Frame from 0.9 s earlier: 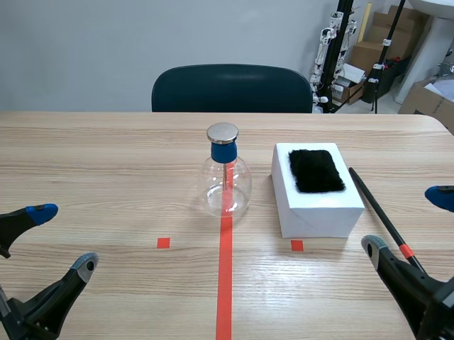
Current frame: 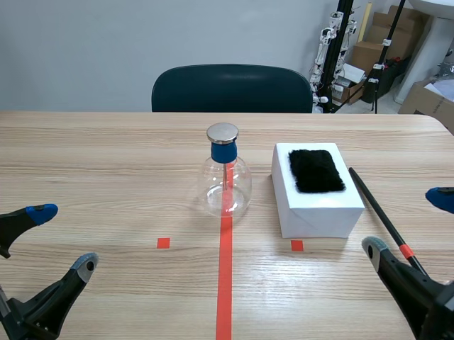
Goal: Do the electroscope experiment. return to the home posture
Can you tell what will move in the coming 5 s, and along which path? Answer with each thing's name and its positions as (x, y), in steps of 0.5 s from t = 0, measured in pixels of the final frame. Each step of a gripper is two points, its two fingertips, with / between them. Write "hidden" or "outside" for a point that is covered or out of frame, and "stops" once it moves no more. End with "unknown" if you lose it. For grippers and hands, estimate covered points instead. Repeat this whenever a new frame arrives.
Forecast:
robot's left gripper: (60, 214)/(94, 254) (60, 214)/(94, 254) (60, 214)/(94, 255) (60, 214)/(94, 255) (60, 214)/(94, 255) (60, 214)/(94, 255) (60, 214)/(94, 255) (60, 214)/(94, 255) (10, 230)/(34, 287) outside/(35, 257) (3, 152)/(62, 219)
robot's right gripper: (372, 245)/(429, 200) (383, 282)/(441, 232) (363, 268)/(421, 219) (357, 273)/(416, 218) (351, 266)/(410, 210) (351, 265)/(410, 210) (349, 260)/(409, 205) (350, 260)/(409, 205) (352, 253)/(412, 198) stops

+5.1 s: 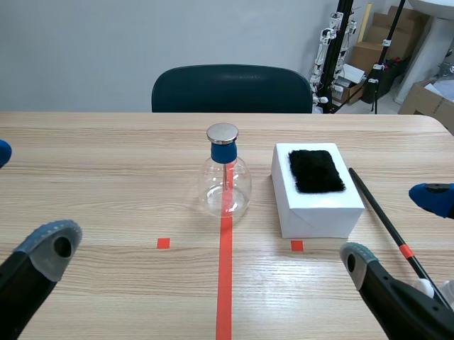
robot's left gripper: (11, 160)/(70, 226) (12, 161)/(71, 227) (28, 181)/(86, 246) (33, 188)/(90, 252) stops

